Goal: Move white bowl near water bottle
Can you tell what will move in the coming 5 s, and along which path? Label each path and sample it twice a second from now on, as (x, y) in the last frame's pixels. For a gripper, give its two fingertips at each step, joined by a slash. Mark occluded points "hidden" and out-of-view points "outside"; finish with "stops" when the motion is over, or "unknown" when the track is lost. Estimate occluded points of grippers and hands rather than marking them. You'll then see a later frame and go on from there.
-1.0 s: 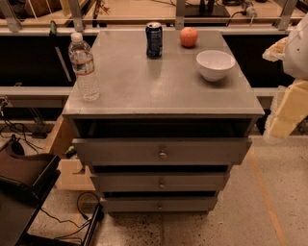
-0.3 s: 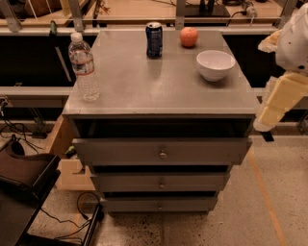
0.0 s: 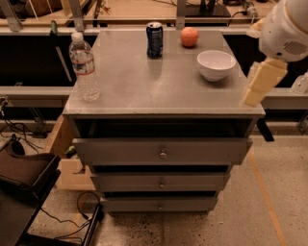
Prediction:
white bowl: (216, 65) (216, 65) (216, 65) (216, 65) (216, 65) (216, 66) (213, 68) (212, 67) (213, 65) (216, 43) (200, 26)
robot gripper: (245, 109)/(247, 33) (229, 93)/(228, 29) (219, 87)/(218, 29) (217, 92)/(215, 41) (212, 97)/(212, 53) (210, 89)/(211, 64) (209, 84)/(210, 74) (209, 83)/(210, 73) (209, 78)/(211, 69) (214, 62)/(215, 48) (200, 48)/(201, 31)

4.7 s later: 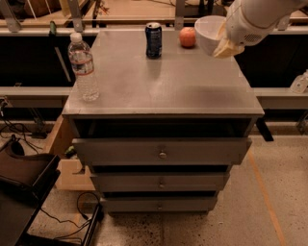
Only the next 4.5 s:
white bowl: (217, 35) (191, 21) (166, 7) (140, 18) (132, 42) (125, 54) (121, 65) (121, 76) (119, 80) (119, 81)
robot gripper: (215, 56)/(217, 41) (193, 44)/(192, 26) (170, 32)/(168, 12) (148, 42)/(146, 23) (142, 61)/(139, 45) (136, 73)/(132, 58) (130, 85)/(127, 70) (128, 95)/(126, 82) (127, 99)/(124, 86) (127, 99)/(124, 86)

